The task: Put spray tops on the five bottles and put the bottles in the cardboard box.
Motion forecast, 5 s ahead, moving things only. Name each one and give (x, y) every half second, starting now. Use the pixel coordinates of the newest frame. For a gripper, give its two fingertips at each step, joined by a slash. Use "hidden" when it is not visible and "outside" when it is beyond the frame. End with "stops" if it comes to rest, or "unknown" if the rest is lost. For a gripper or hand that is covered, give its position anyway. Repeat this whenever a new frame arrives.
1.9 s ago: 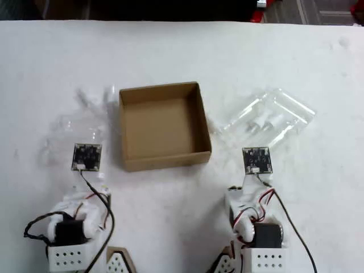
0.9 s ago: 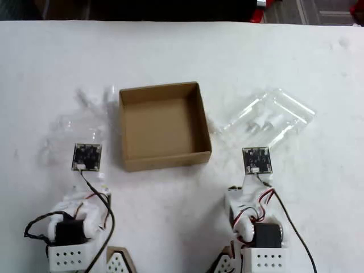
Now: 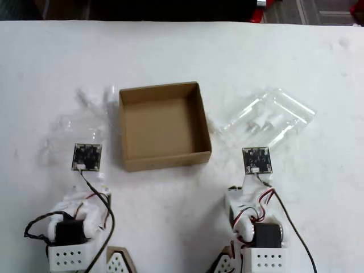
right gripper: (234, 187)/(240, 187) (234, 187)/(240, 187) (234, 187)/(240, 187) (234, 187)/(240, 187) (234, 187)/(240, 187) (234, 187)/(240, 187) (234, 187)/(240, 187) (234, 187)/(240, 187) (234, 181)/(239, 181) (232, 151)/(237, 151) (222, 135)/(226, 135)

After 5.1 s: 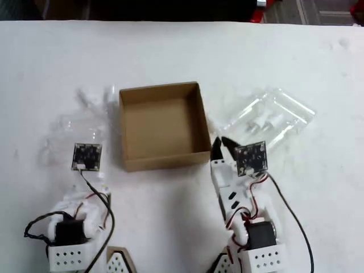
left gripper: (86, 183)/(92, 184) (85, 180)/(92, 181) (82, 174)/(106, 173) (81, 173)/(123, 173) (72, 150)/(112, 155) (62, 134)/(99, 143) (49, 144)/(75, 161) (64, 147)/(83, 169) (86, 149)/(99, 175) (96, 136)/(103, 164) (101, 129)/(106, 154)
right gripper: (218, 136)/(222, 136) (219, 139)/(223, 139) (231, 144)/(249, 145) (228, 147)/(235, 147) (227, 147)/(234, 147) (226, 148)/(233, 147) (226, 149)/(237, 148) (226, 149)/(239, 148) stops

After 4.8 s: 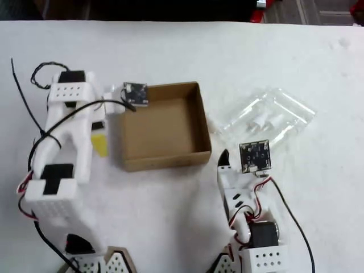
clear plastic bottle: (77, 144) (77, 144) (77, 144) (77, 144) (77, 144) (80, 144) (87, 143) (103, 138) (101, 137) (100, 137) (110, 138)
left gripper: (101, 129)/(106, 157) (101, 129)/(107, 151) (103, 131)/(107, 146) (103, 132)/(107, 146) (103, 133)/(107, 146) (107, 133)/(111, 145) (114, 130)/(118, 140) (126, 115)/(134, 124) (121, 103)/(132, 110) (117, 99)/(129, 103) (121, 101)/(135, 107)

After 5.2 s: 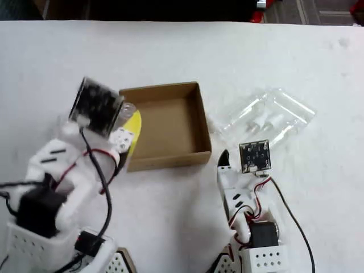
clear plastic bottle: (118, 138) (128, 118) (133, 97) (135, 99) (133, 98) (132, 99) (133, 98) (133, 98) (135, 98) (138, 98) (140, 98)
left gripper: (125, 103)/(139, 110) (116, 82)/(133, 87) (133, 66)/(147, 69) (133, 72)/(145, 76) (129, 75)/(141, 78) (125, 77)/(137, 79) (124, 76)/(137, 78) (125, 75)/(137, 77) (122, 75)/(138, 77) (120, 74)/(140, 76) (102, 76)/(125, 72)

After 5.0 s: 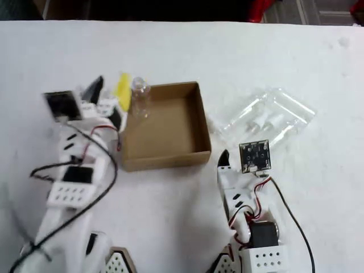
clear plastic bottle: (81, 122) (81, 122) (81, 122) (81, 122) (81, 122) (84, 124) (86, 124) (89, 125) (92, 127) (86, 125) (75, 121)
white spray top: (88, 101) (88, 101) (88, 101) (88, 101) (88, 101) (88, 101) (87, 101) (87, 101) (87, 101) (84, 103) (80, 107)
left gripper: (102, 76)/(125, 72) (55, 99)/(74, 83) (41, 97)/(58, 78) (43, 110)/(57, 88) (48, 133)/(55, 114) (52, 135)/(59, 118) (55, 135)/(60, 119) (60, 134)/(65, 119) (65, 133)/(69, 120) (59, 124)/(64, 113) (46, 110)/(52, 101)

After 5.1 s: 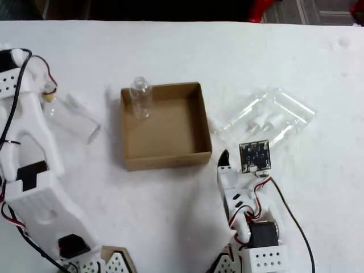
clear plastic bottle: (73, 120) (78, 109) (91, 126) (111, 117) (128, 111) (133, 116) (134, 122) (135, 125) (137, 126) stops
left gripper: (43, 107)/(49, 99) (50, 78)/(62, 72) (65, 79)/(78, 76) (87, 71)/(99, 70) (118, 72)/(128, 73) (128, 79)/(138, 81) (133, 88)/(143, 89) (137, 94)/(146, 96) (139, 99)/(148, 100) (140, 102)/(152, 103) (140, 103)/(156, 105)

